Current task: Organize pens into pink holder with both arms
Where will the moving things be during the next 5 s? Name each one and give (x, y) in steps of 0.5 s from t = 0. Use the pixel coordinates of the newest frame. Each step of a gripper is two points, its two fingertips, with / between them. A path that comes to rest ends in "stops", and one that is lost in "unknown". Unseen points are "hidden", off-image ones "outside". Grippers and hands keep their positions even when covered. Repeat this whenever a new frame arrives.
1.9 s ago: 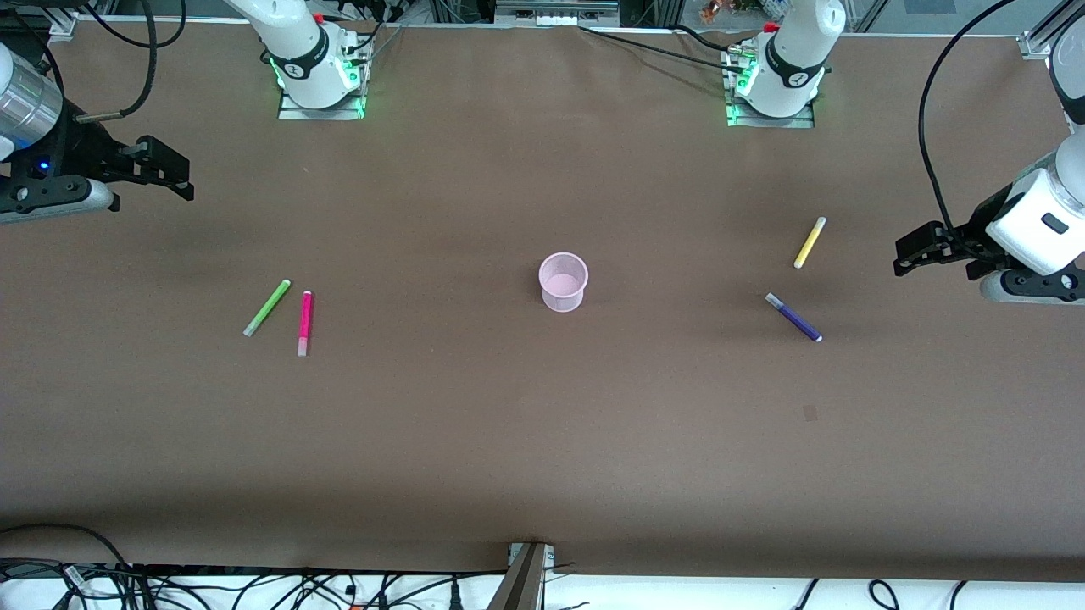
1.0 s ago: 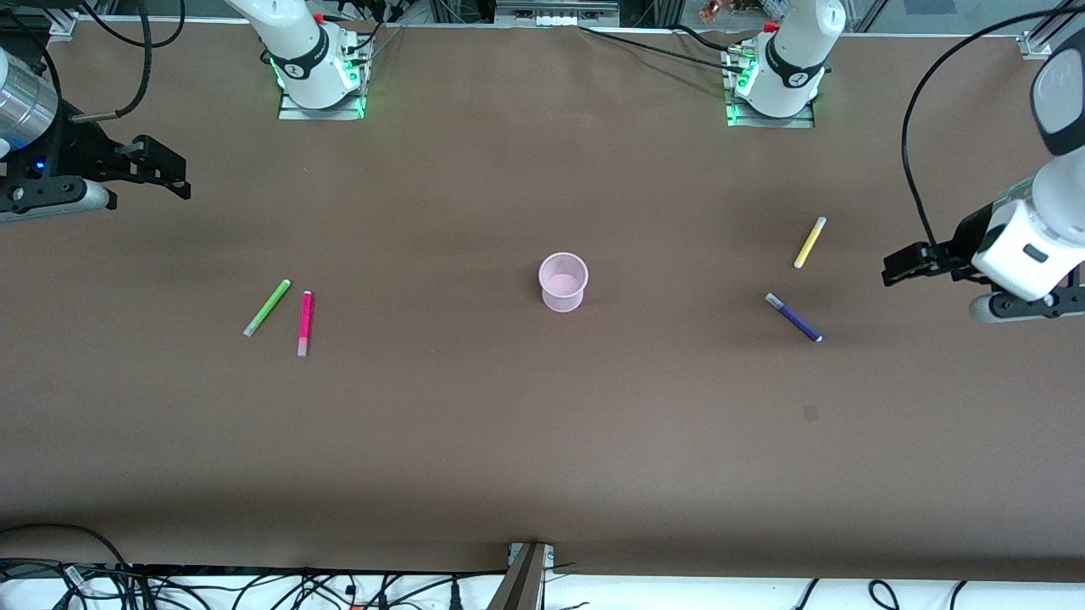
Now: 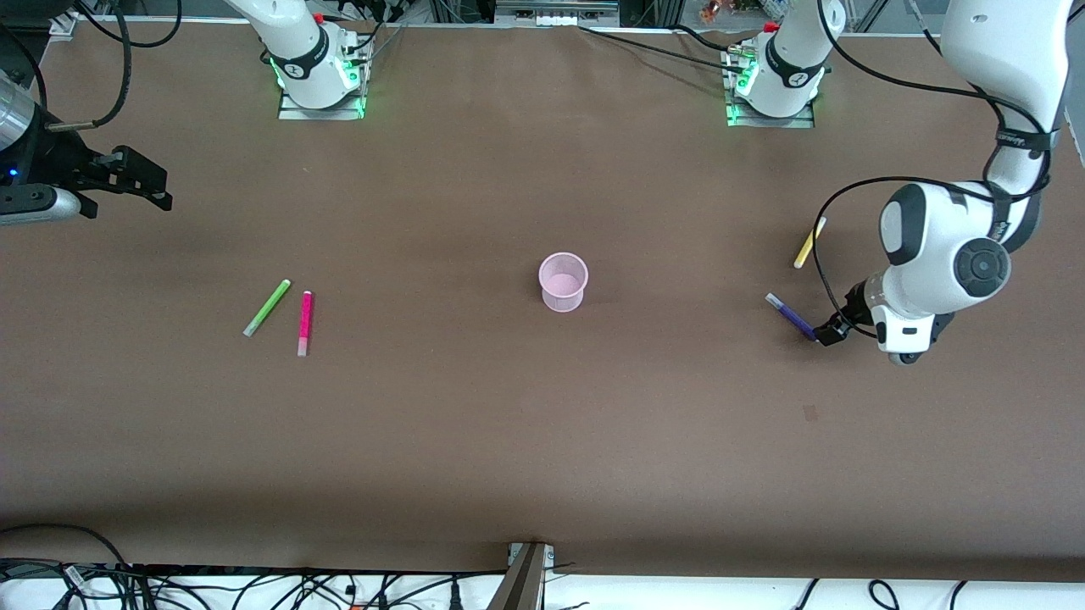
purple pen: (793, 317) (793, 317) (793, 319) (789, 325) (762, 331) (658, 305) (599, 302) (586, 294) (580, 290) (576, 286) hidden
robot's left gripper: (816, 333)/(845, 301) (803, 338)/(825, 307) (797, 337)/(812, 318) (800, 340)/(805, 334) (777, 349)/(782, 342) (663, 317)/(669, 311) (601, 314)/(608, 309) (592, 306)/(599, 301) (584, 302)/(592, 297) (580, 299)/(588, 295) (568, 307)/(600, 287)
robot's right gripper: (99, 212)/(167, 205) (102, 216)/(170, 209) (117, 233)/(182, 227) (129, 240)/(193, 233) (147, 253)/(208, 245) (194, 271)/(247, 267) (254, 284)/(299, 284) (277, 295)/(317, 296) (293, 298)/(322, 298) stops

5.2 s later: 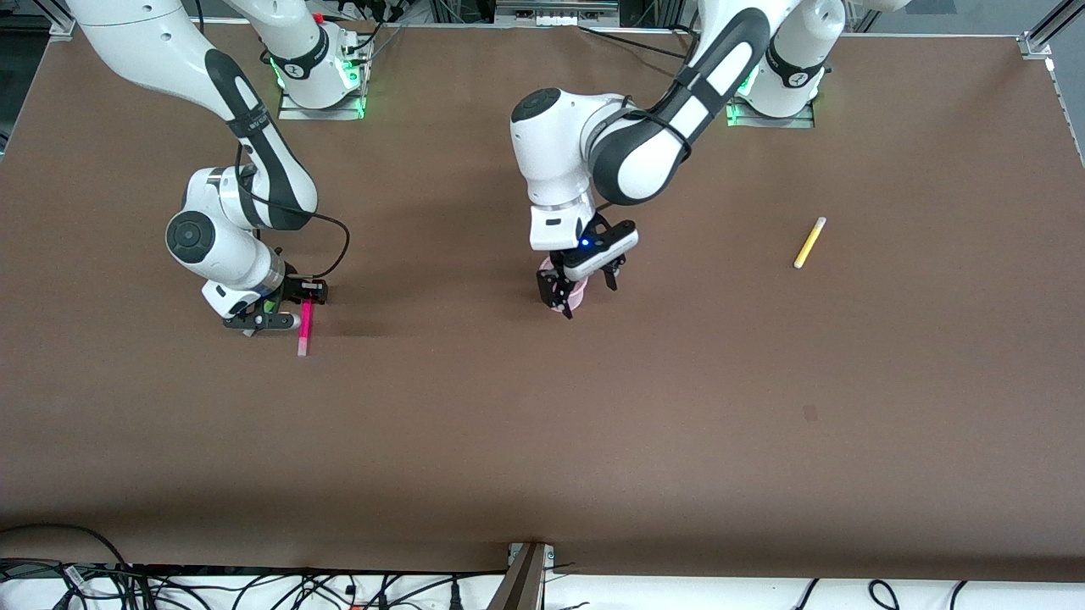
pink pen: (305, 324) (305, 324) (305, 324) (305, 325) (352, 315) (428, 290) (520, 254) (568, 244) (582, 248) (584, 252) (584, 260)
robot's left gripper: (568, 315)/(608, 289) (649, 344)/(694, 313) (763, 326)/(821, 303) (864, 310)/(929, 303) (868, 306)/(932, 301) (890, 300)/(952, 298) (898, 300)/(959, 300) (895, 300)/(956, 300) stops
robot's right gripper: (298, 300)/(320, 300) (301, 301)/(318, 301) (303, 302)/(313, 302) (304, 303)/(311, 303) (339, 291)/(346, 292) (446, 267)/(452, 271) (552, 232)/(556, 239) (585, 227)/(588, 235) (597, 228)/(601, 236) (597, 232)/(600, 240) (599, 242)/(602, 249)

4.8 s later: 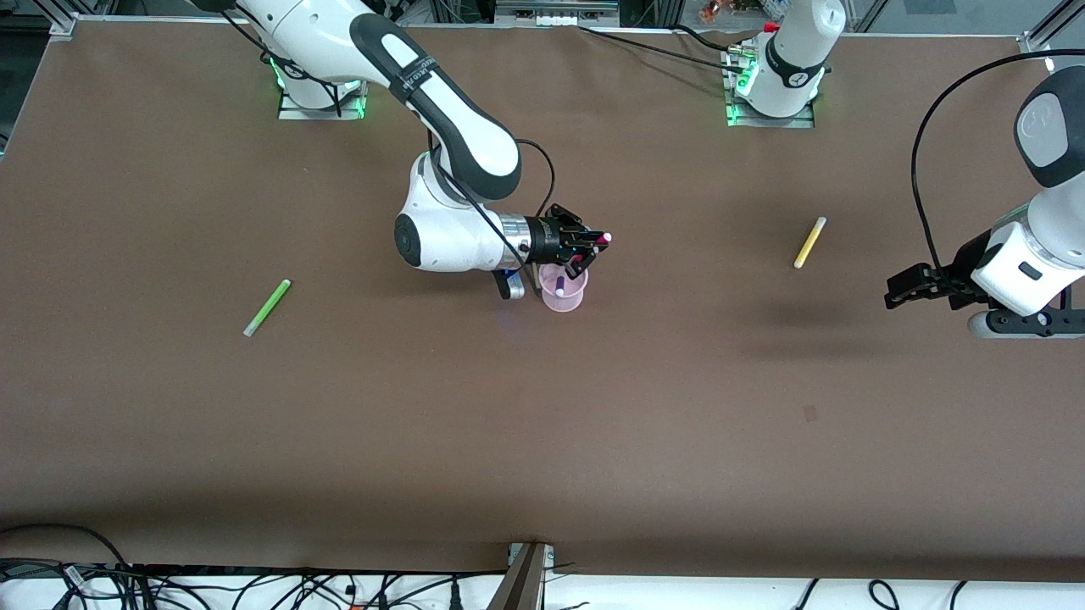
pink pen: (585, 258) (583, 263) (581, 266) (579, 268) (576, 270) (570, 278) stops
robot's right gripper: (600, 238)/(603, 246) (598, 244)/(601, 251) (595, 248)/(598, 255) (596, 248)/(599, 255) (591, 248)/(595, 256) (586, 245)/(595, 263) (562, 232)/(585, 268) (445, 237)/(483, 263) (340, 216)/(391, 229) (194, 226)/(252, 223) (140, 203)/(204, 194)

